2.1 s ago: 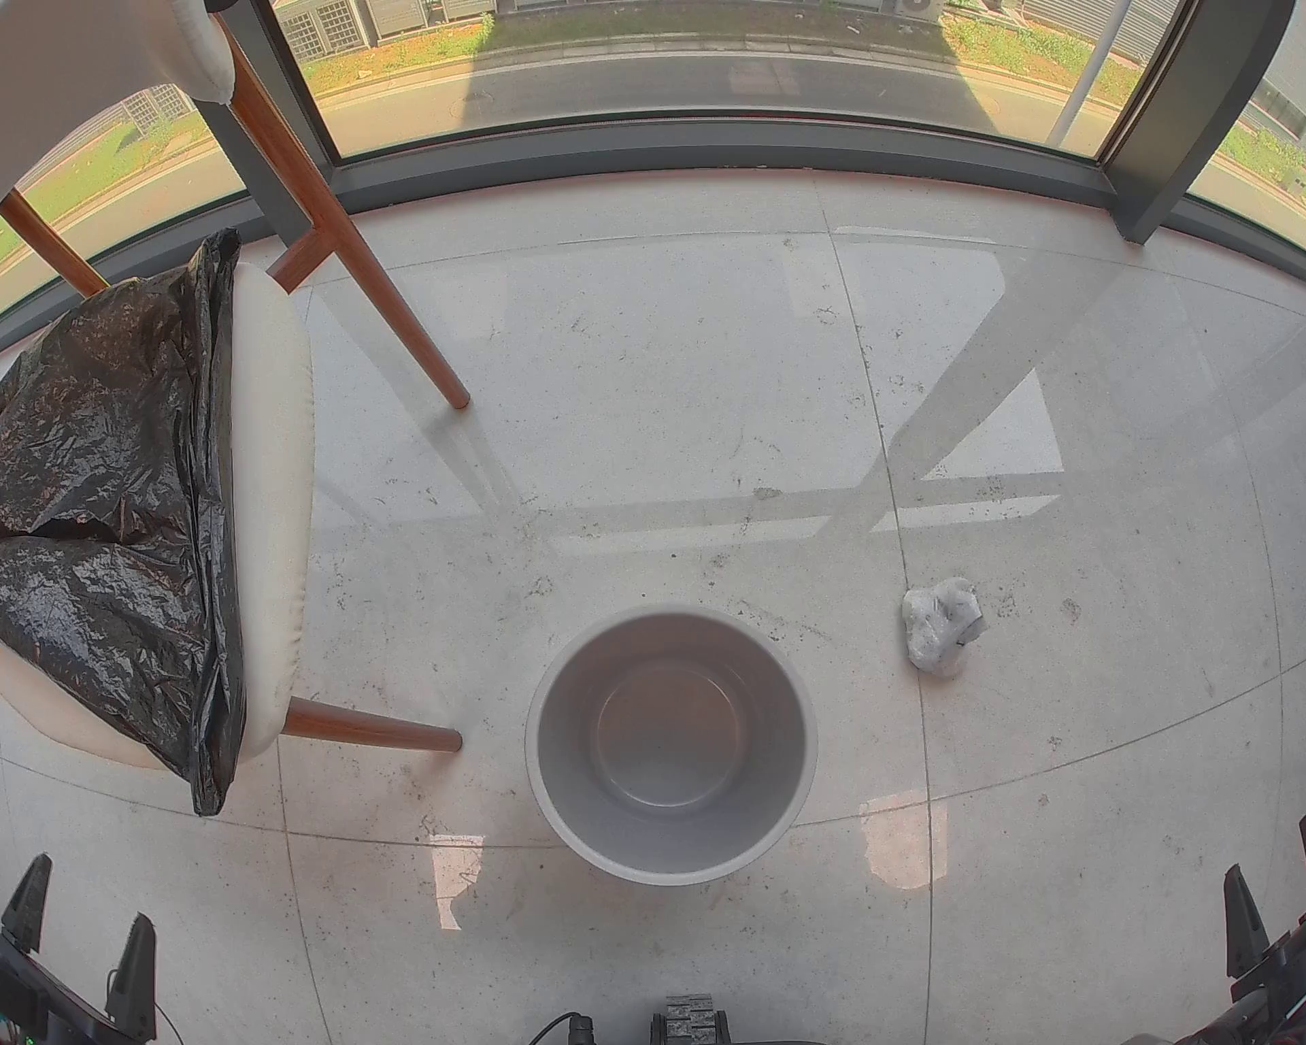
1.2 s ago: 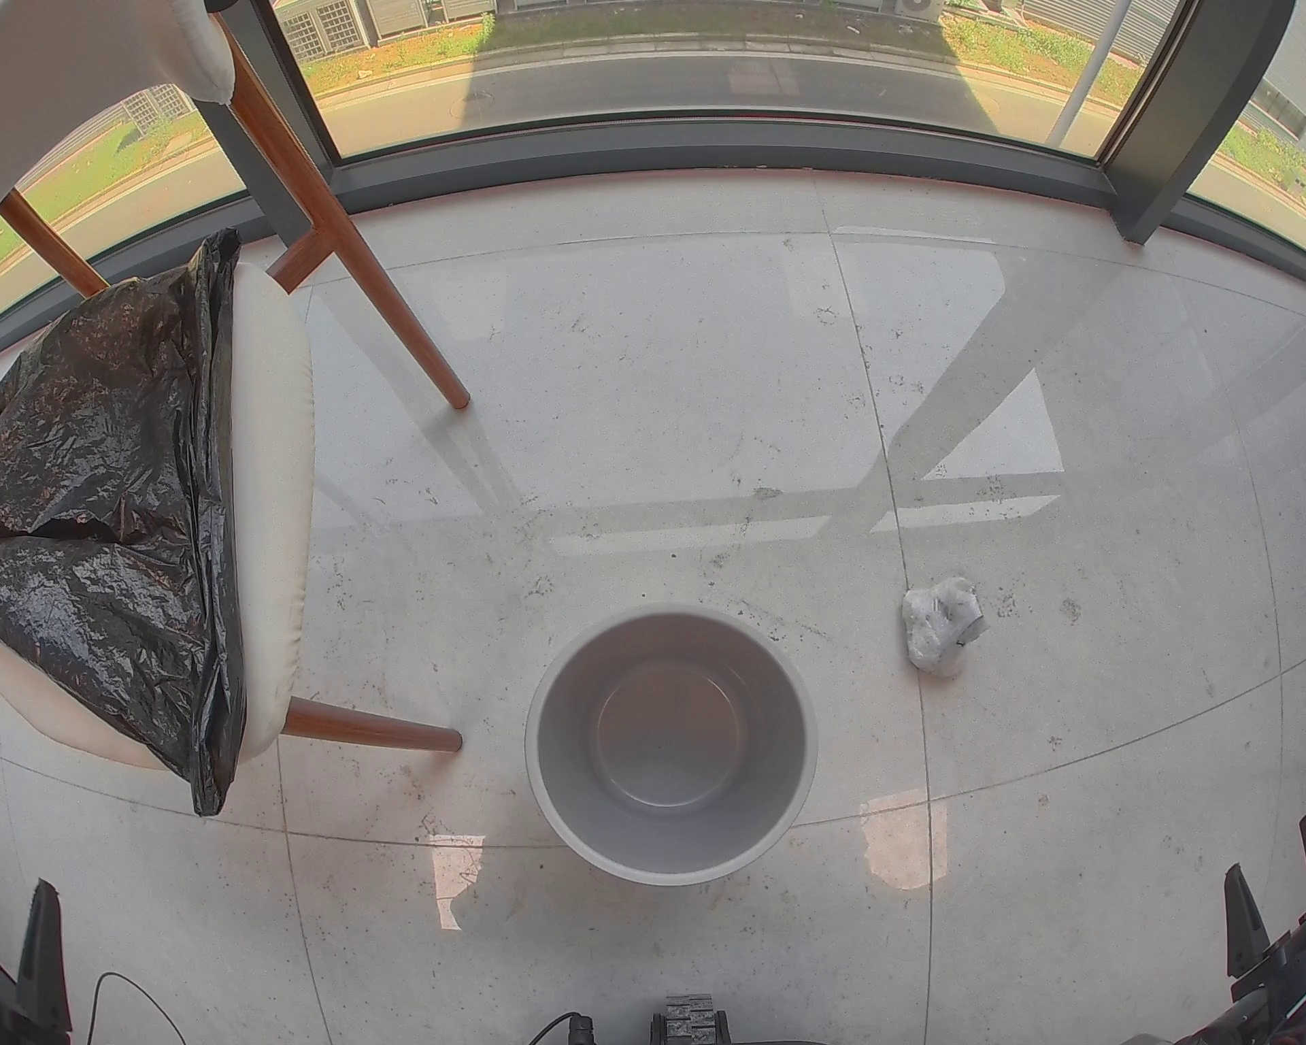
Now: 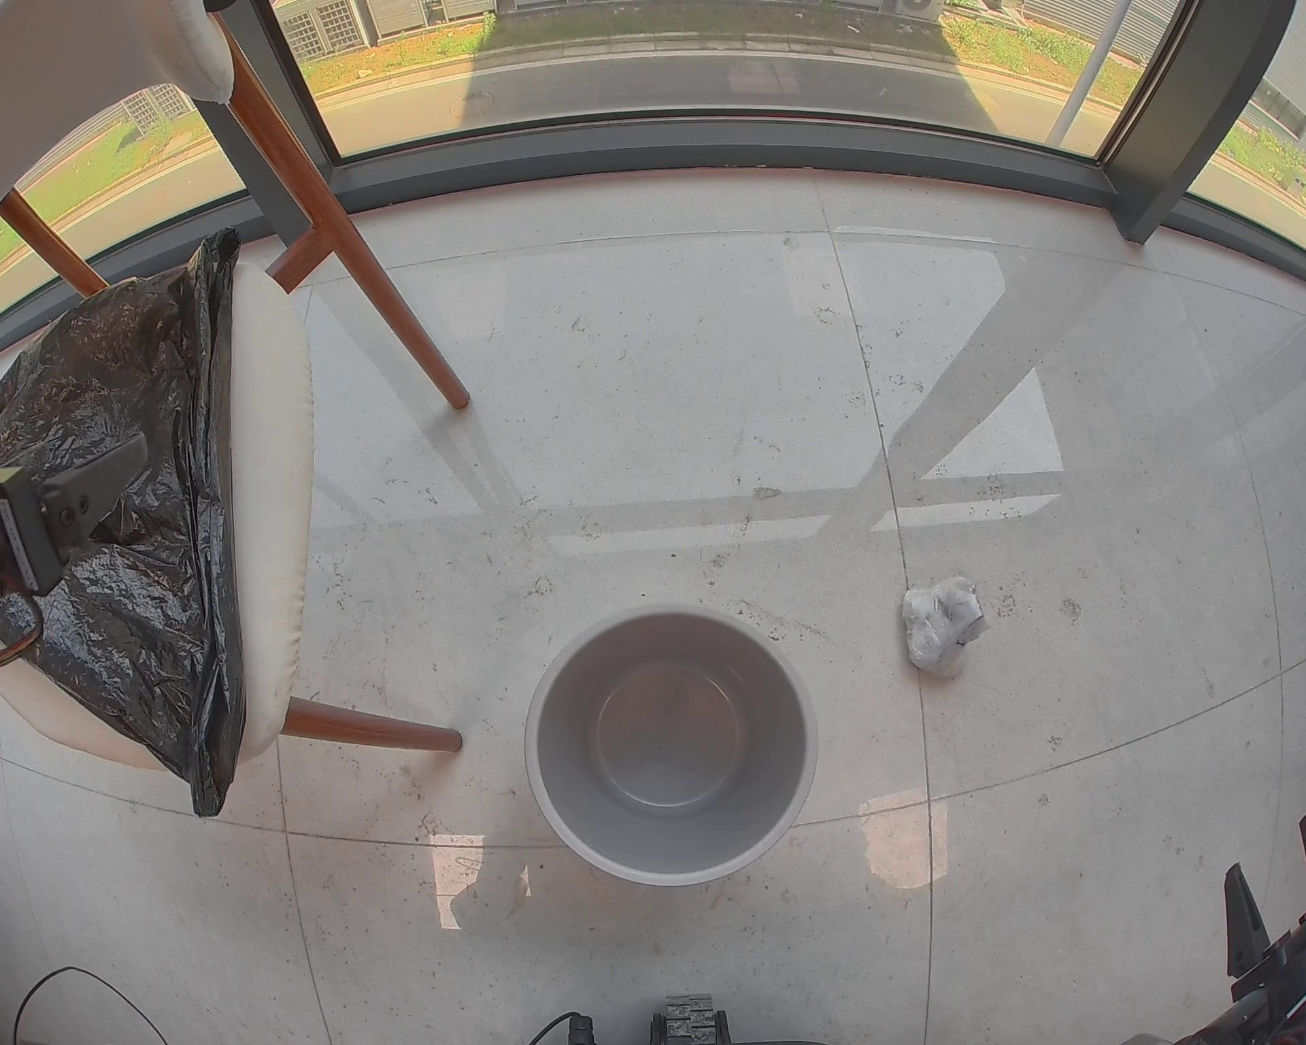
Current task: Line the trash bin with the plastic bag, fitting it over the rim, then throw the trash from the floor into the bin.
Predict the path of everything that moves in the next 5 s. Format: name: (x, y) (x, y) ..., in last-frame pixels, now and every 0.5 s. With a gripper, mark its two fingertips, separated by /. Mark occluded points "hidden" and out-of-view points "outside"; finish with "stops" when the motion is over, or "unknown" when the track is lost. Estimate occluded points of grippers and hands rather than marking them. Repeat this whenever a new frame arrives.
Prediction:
black plastic bag: (127, 510) (127, 510) (127, 510) (138, 537) (157, 580) (176, 624) (255, 625) (349, 616) (466, 626) (671, 714) (877, 802)
robot's left gripper: (42, 454)/(136, 444) (113, 422)/(218, 409) (157, 414)/(265, 400) (214, 407)/(220, 406) (221, 443)/(227, 442) (272, 467)/(276, 462) (318, 438)/(318, 431) (385, 499)/(382, 492) (659, 684)/(666, 687) (946, 944)/(957, 953) (1046, 931)/(1057, 939)

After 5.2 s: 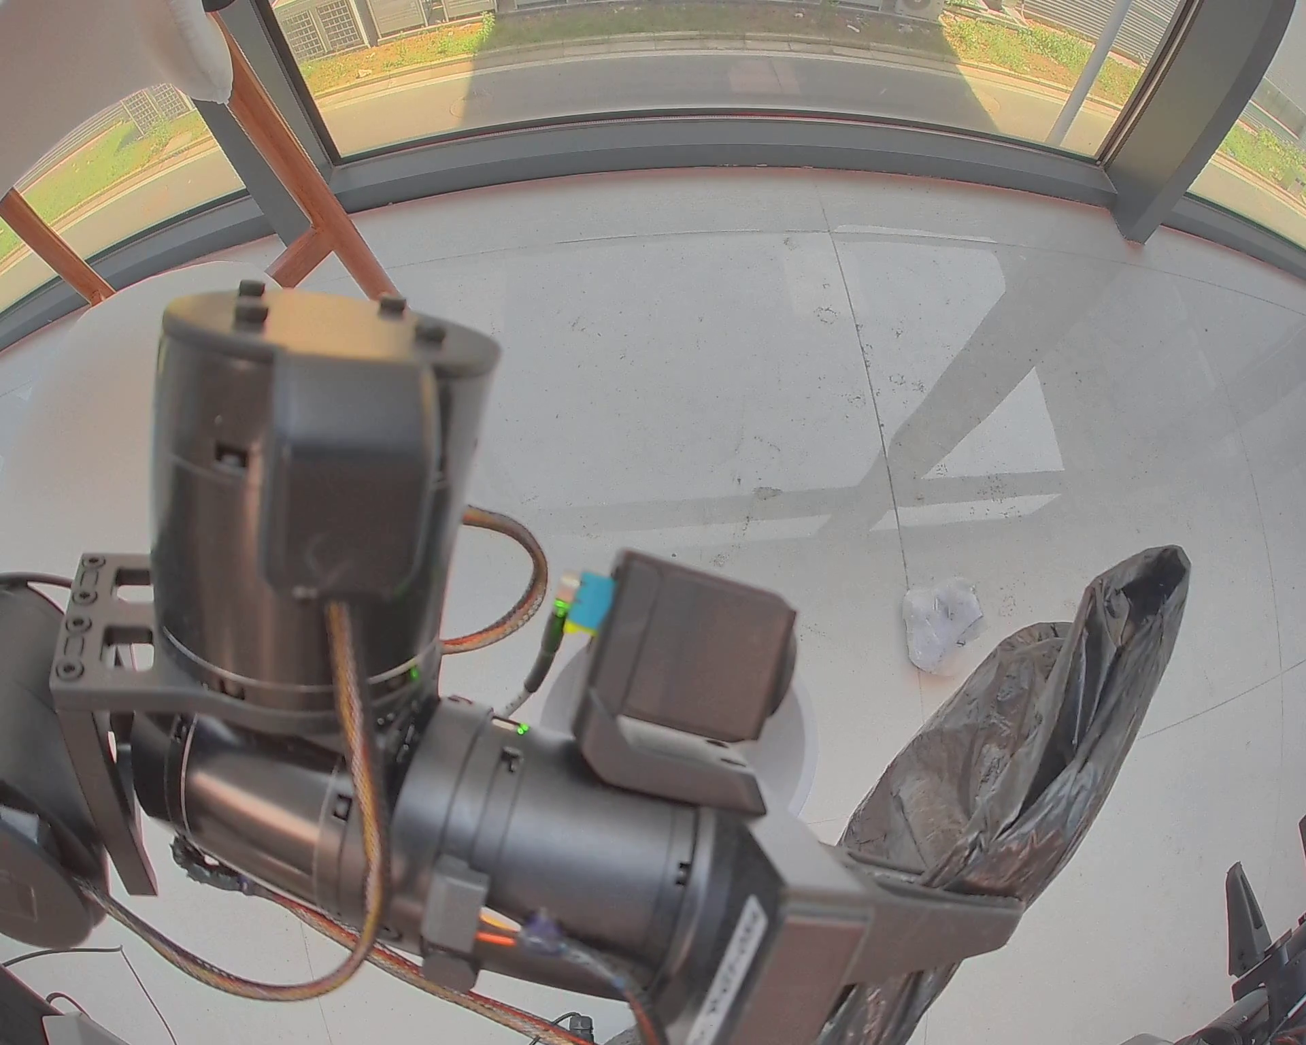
black plastic bag: (959, 837) (861, 786) (767, 776) (721, 782) (687, 771) (659, 766) (645, 773) (643, 779) stops
robot's left gripper: (1005, 904)/(1015, 910) (945, 823)/(956, 829) (838, 776)/(847, 783) (816, 783)/(822, 789) (795, 749)/(801, 754) (722, 702)/(728, 707) (712, 756)/(719, 762) (705, 782)/(712, 788) (703, 785)/(709, 791) (703, 785)/(709, 791) (710, 772)/(717, 778)
robot's right gripper: (1234, 870)/(1301, 827) (1234, 871)/(1301, 827) (1234, 871)/(1302, 827) (1234, 871)/(1301, 827) (1234, 870)/(1301, 827) (1235, 870)/(1302, 827) (1291, 798)/outside (1116, 716)/(1134, 740) (888, 636)/(973, 667) (827, 621)/(921, 649) (798, 650)/(895, 669)

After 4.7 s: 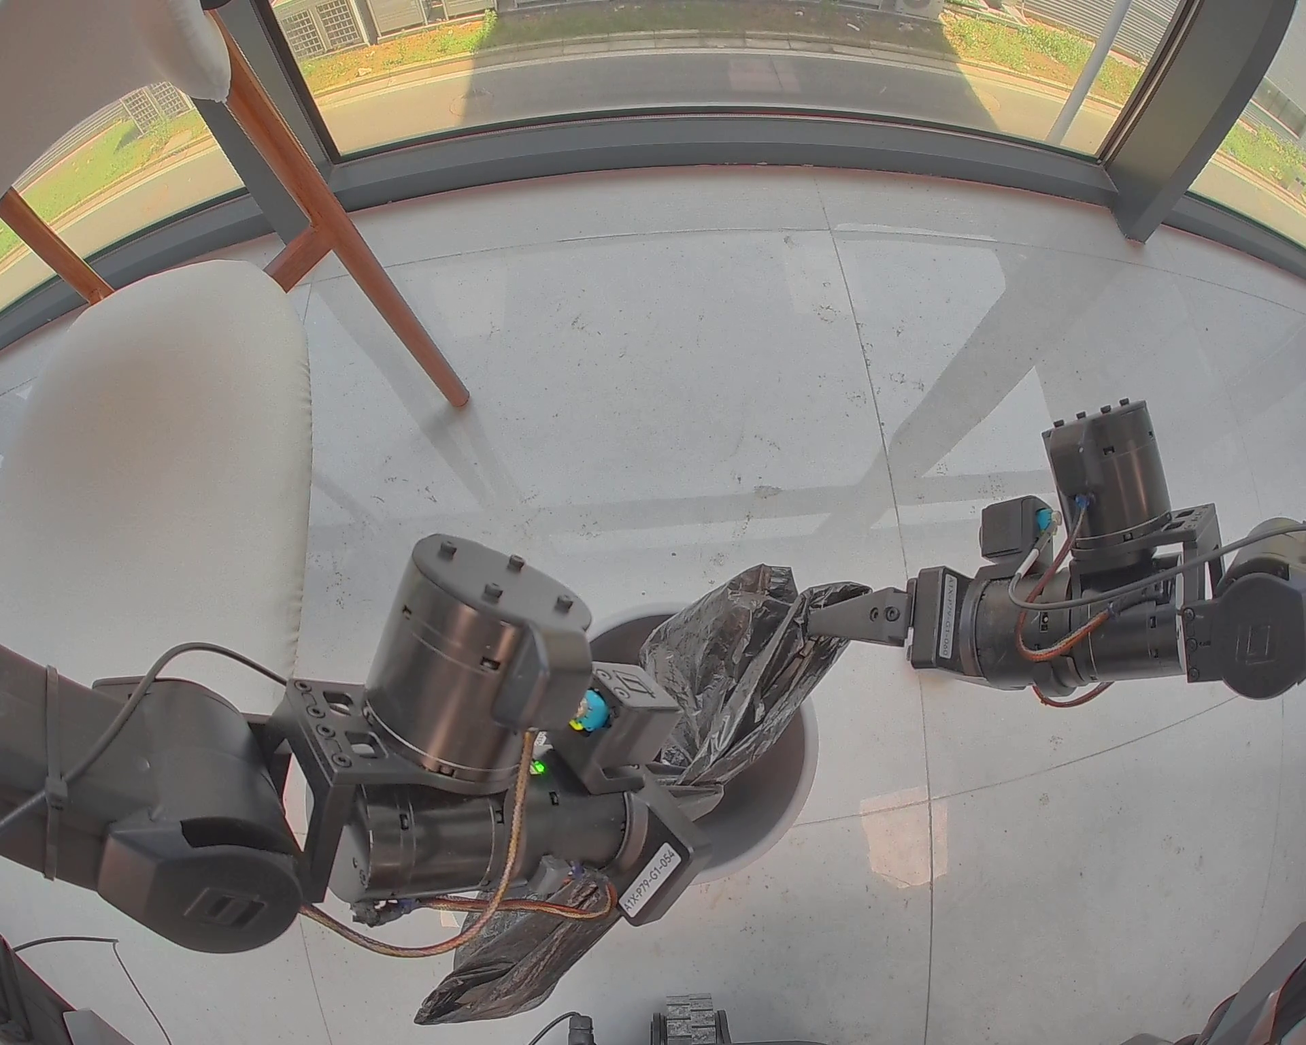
black plastic bag: (641, 786) (645, 784) (641, 782) (641, 797) (641, 791) (642, 780) (654, 757) stops
robot's left gripper: (703, 784)/(710, 790) (710, 771)/(717, 777) (707, 775)/(714, 782) (707, 773)/(714, 780) (693, 781)/(700, 788) (665, 753)/(744, 820) (624, 739)/(740, 836) (656, 713)/(768, 802) (642, 687)/(755, 767) (625, 665)/(738, 738) (597, 652)/(710, 721)
robot's right gripper: (814, 633)/(910, 658) (795, 653)/(892, 668) (782, 633)/(880, 651) (824, 656)/(834, 658) (816, 636)/(820, 637) (813, 621)/(818, 621) (811, 615)/(815, 615) stops

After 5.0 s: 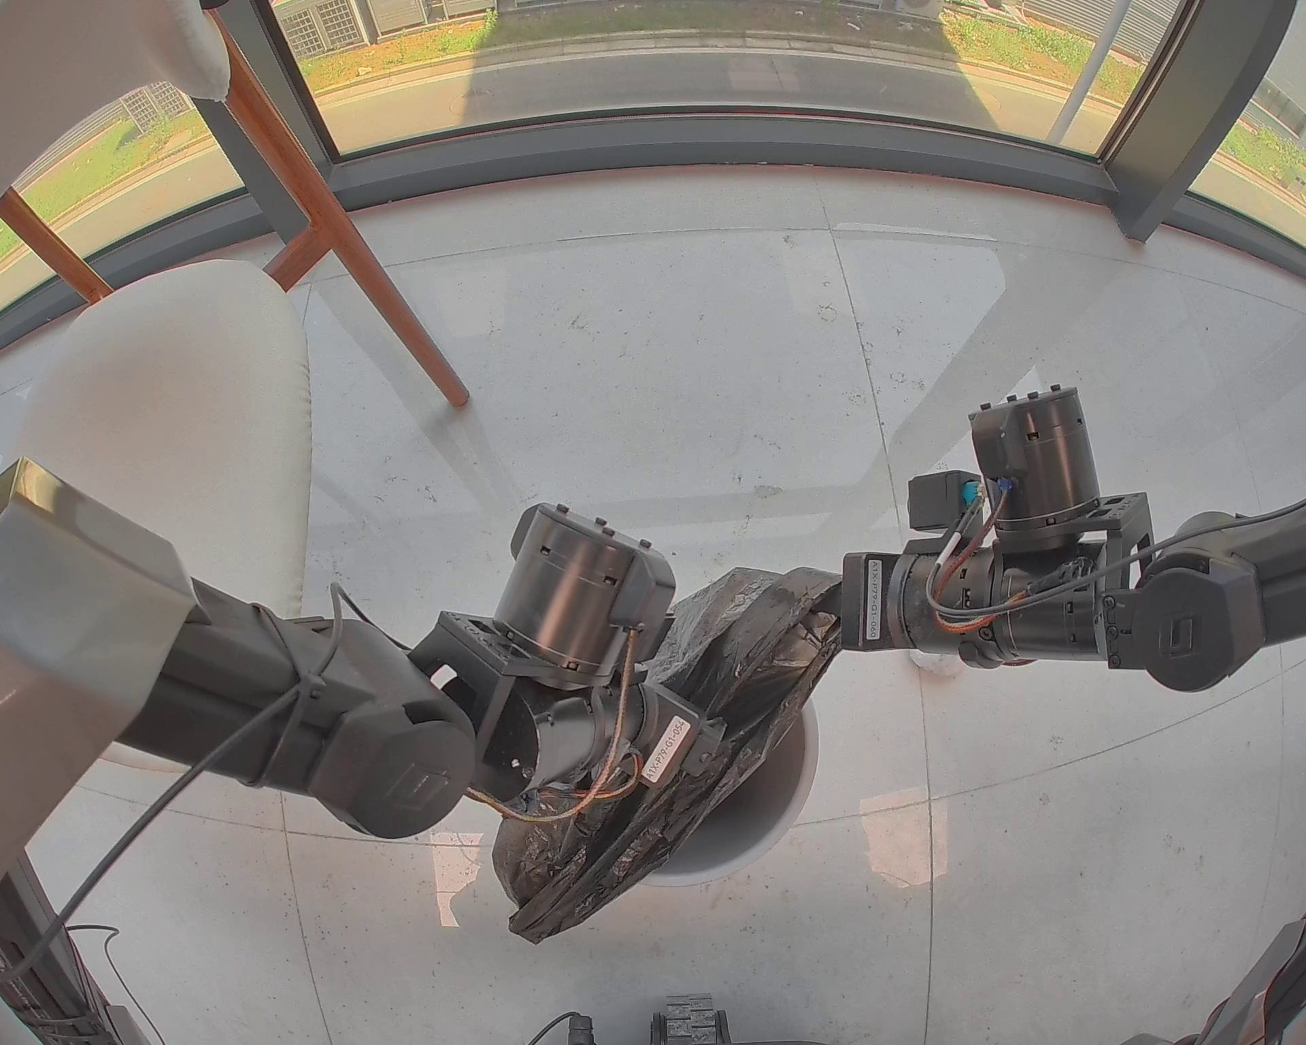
black plastic bag: (657, 749) (655, 743) (651, 726) (646, 691) (647, 678) (642, 680) (647, 679) stops
robot's left gripper: (596, 653)/(709, 722) (631, 706)/(650, 718) (630, 685)/(635, 688) (638, 586)/(644, 588) (648, 592)/(654, 594) stops
robot's right gripper: (810, 605)/(815, 605) (811, 604)/(815, 604) (839, 633)/(844, 633) (848, 609)/(852, 608) (838, 624)/(880, 612) (745, 724)/(837, 723) (766, 789)/(860, 780) (706, 783)/(807, 789) (640, 752)/(745, 769) (627, 712)/(726, 737) (678, 713)/(683, 714)

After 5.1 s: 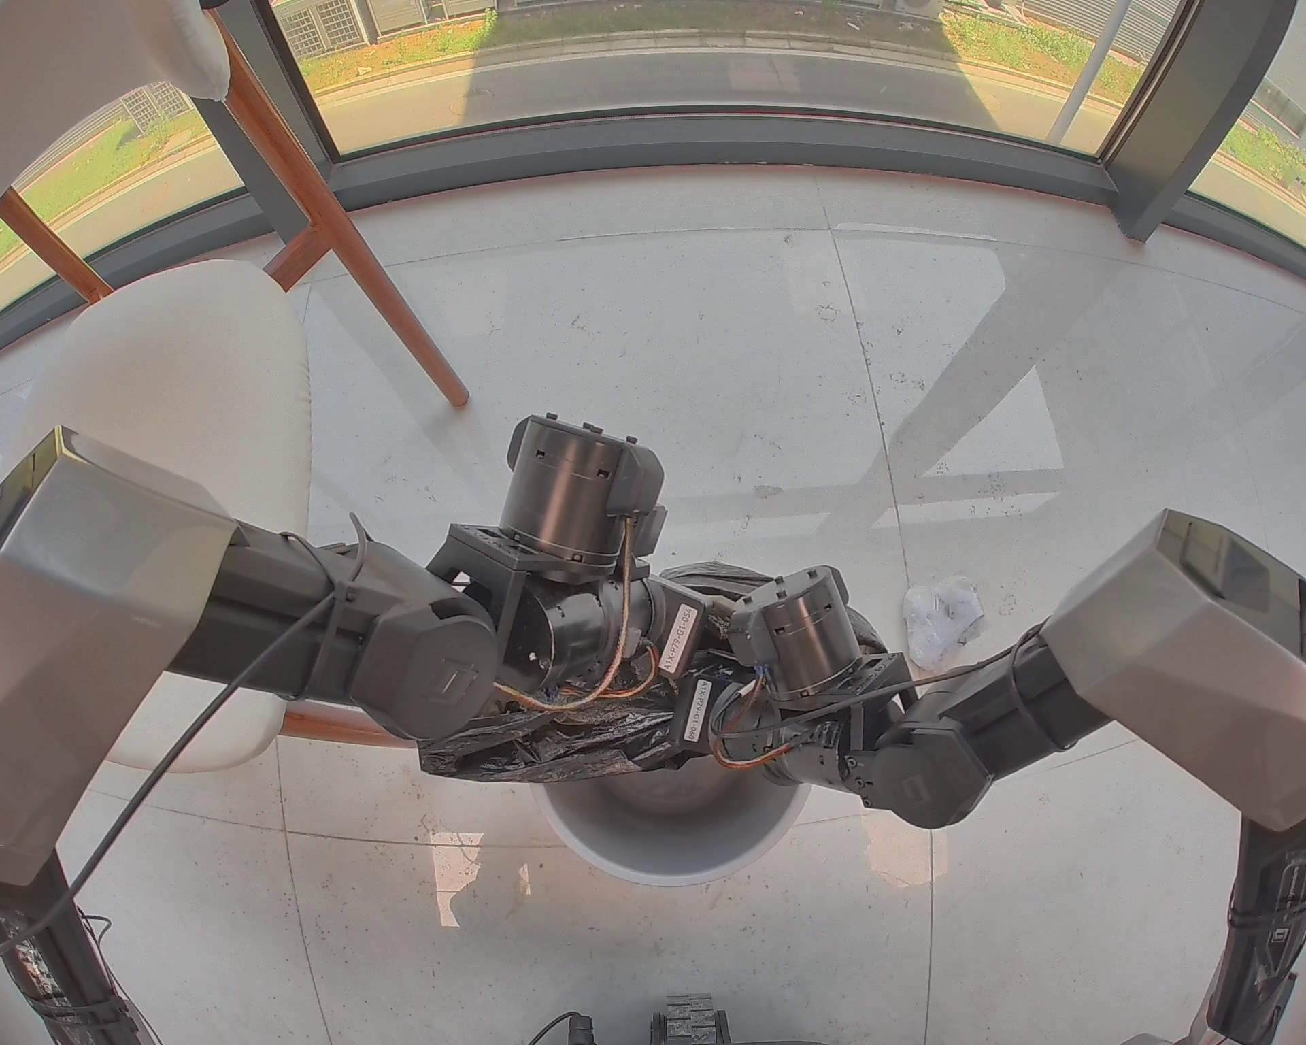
black plastic bag: (653, 676) (694, 721) (714, 755) (702, 747) (695, 742) (689, 738) (684, 735) (690, 743) (696, 752) (698, 737) (698, 735)
robot's left gripper: (657, 590)/(662, 592) (655, 591)/(660, 594) (652, 597)/(657, 599) (637, 607)/(643, 609) (588, 598)/(594, 600) (587, 605)/(592, 607) (590, 609)/(595, 611) (574, 606)/(579, 608) (534, 596)/(538, 598) (537, 603)/(542, 605) (552, 607)/(557, 609)
robot's right gripper: (683, 714)/(688, 715) (760, 818)/(765, 818) (810, 879)/(815, 879) (782, 846)/(881, 847) (813, 783)/(911, 793) (777, 786)/(878, 790) (794, 795)/(815, 795) (830, 806)/(835, 805) (883, 808)/(887, 807) (879, 782)/(883, 781) (850, 772)/(884, 767)

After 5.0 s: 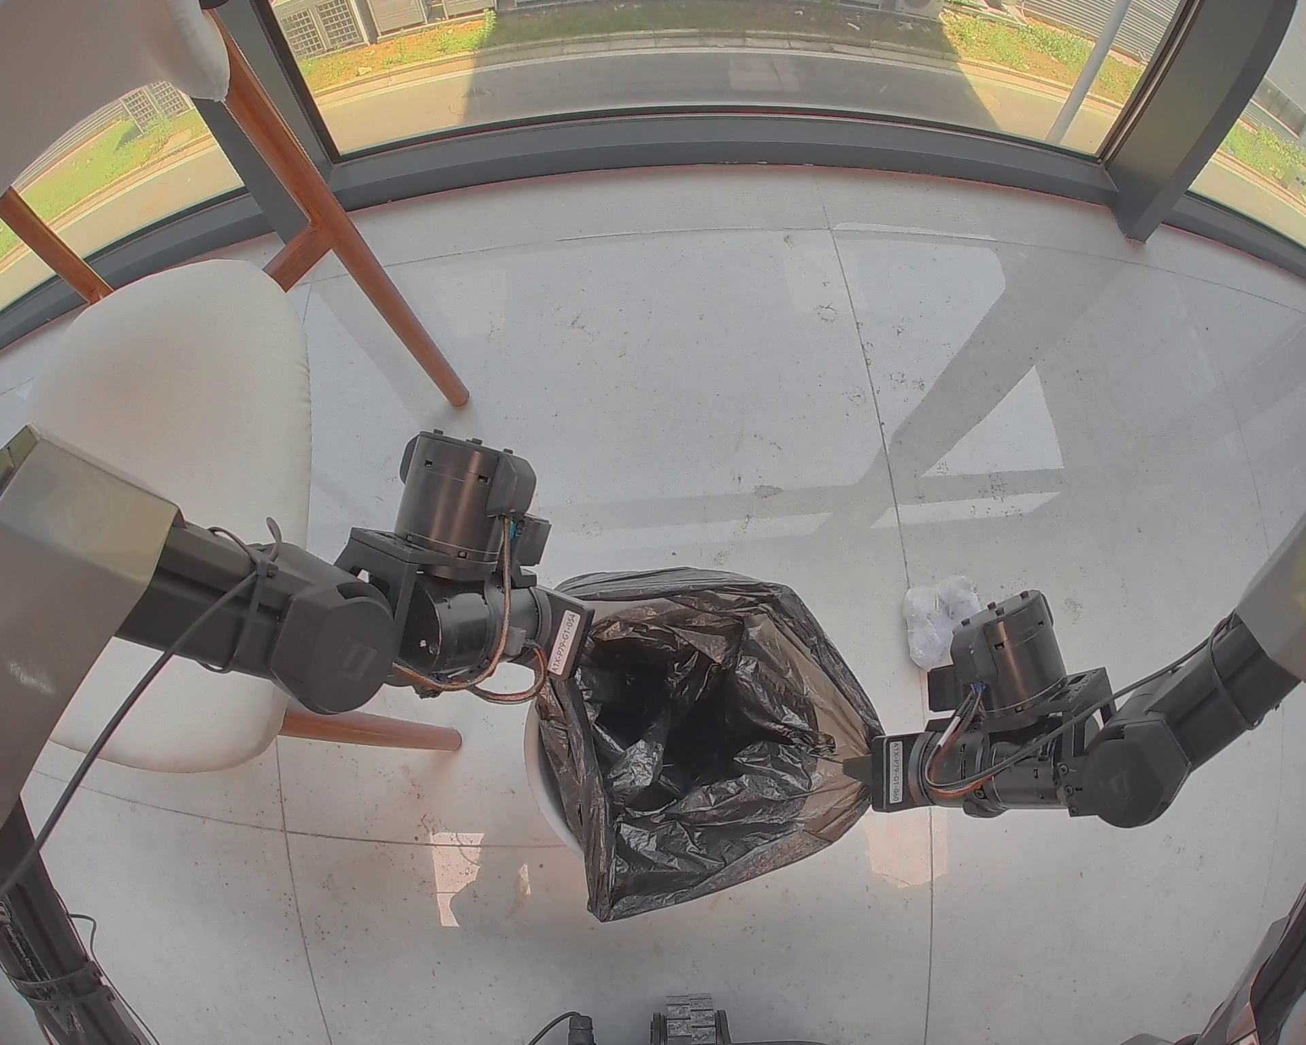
black plastic bag: (698, 735) (700, 733) (702, 733) (702, 733) (702, 733) (716, 738) (726, 743) (716, 747) (716, 745) (715, 728) (707, 642)
gray trash bin: (671, 745) (671, 745) (671, 745) (671, 745) (671, 745) (690, 743) (707, 741) (704, 741) (704, 741) (703, 725) (700, 648)
robot's left gripper: (552, 607)/(557, 609) (537, 598)/(554, 605) (490, 597)/(597, 642) (513, 647)/(624, 701) (506, 694)/(613, 754) (563, 728)/(568, 731) (551, 728)/(556, 731) (527, 737)/(532, 740) (490, 699)/(601, 753) (469, 686)/(591, 729) (447, 688)/(572, 732)
robot's right gripper: (850, 772)/(884, 767) (837, 727)/(932, 723) (858, 696)/(951, 699) (862, 705)/(955, 707) (862, 706)/(955, 707) (862, 702)/(955, 704) (862, 702)/(955, 704) (861, 701)/(955, 703) (866, 703)/(959, 705) (879, 691)/(970, 696) (885, 687)/(976, 693)

